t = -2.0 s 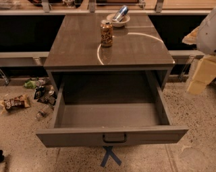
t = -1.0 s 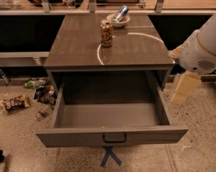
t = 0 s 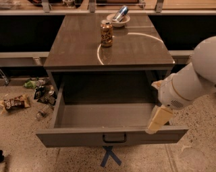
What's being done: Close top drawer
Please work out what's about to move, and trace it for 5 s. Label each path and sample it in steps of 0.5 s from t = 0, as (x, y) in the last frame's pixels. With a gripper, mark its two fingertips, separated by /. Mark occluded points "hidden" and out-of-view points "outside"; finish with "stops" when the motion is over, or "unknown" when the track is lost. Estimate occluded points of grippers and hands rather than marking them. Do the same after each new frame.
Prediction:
gray drawer with black handle: (112, 110) (112, 110) (112, 110) (112, 110) (112, 110) (112, 110) (112, 110) (112, 106) (111, 99) stops
robot gripper: (152, 84)/(149, 132) (147, 92)/(145, 138) (142, 99)/(140, 144) (140, 98)/(140, 145) (138, 96)/(138, 143) (137, 96)/(136, 139) (135, 96)/(135, 135) (134, 102)/(134, 128) (136, 105)/(135, 113) (136, 103)/(135, 110) (134, 107)/(133, 113)

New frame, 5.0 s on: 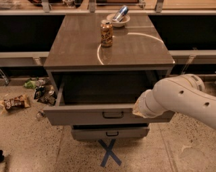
gray drawer with black handle: (111, 98) (111, 98) (111, 98) (111, 98) (111, 96) (111, 94) (110, 92) (110, 90) (110, 89) stops
robot gripper: (134, 107)/(133, 113) (133, 108)/(132, 114) (132, 109)/(131, 115) (131, 110)/(131, 116) (131, 107)/(130, 113) (132, 103)/(131, 108) (133, 98)/(132, 104) (134, 95)/(133, 101) (135, 92)/(134, 98) (134, 93)/(134, 98) (131, 99)/(130, 105)

